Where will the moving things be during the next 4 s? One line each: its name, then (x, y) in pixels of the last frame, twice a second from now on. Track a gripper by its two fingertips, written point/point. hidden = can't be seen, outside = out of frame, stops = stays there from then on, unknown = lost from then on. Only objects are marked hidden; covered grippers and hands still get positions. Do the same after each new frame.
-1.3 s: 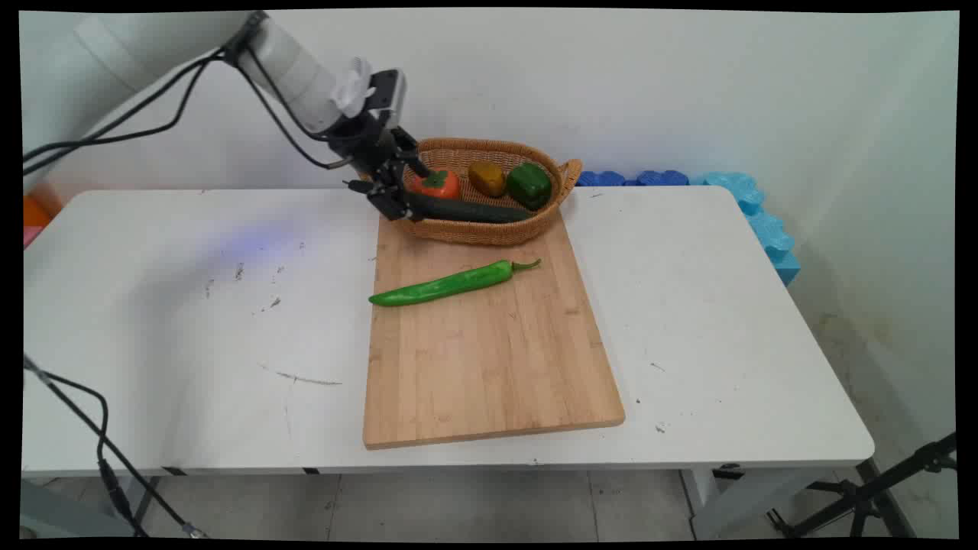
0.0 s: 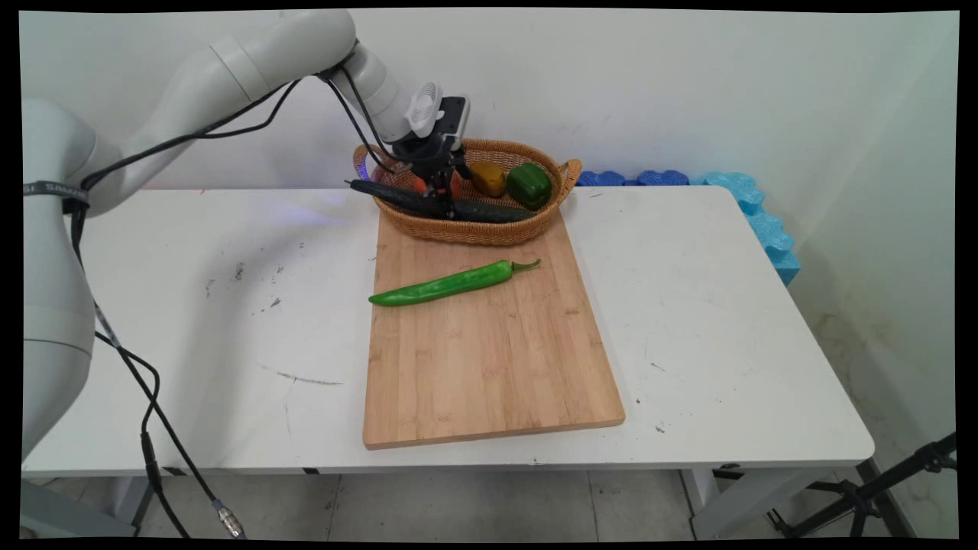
dark green cucumber: (443, 206) (450, 203) (451, 192) (448, 177) (440, 173) (434, 200) (428, 243) (436, 272) (440, 289)
black robot gripper: (451, 215)/(471, 179) (456, 214)/(469, 192) (456, 204)/(466, 185) (453, 189)/(463, 169) (451, 186)/(459, 165) (450, 213)/(455, 192) (449, 255)/(452, 234) (458, 283)/(460, 261) (463, 299)/(465, 278)

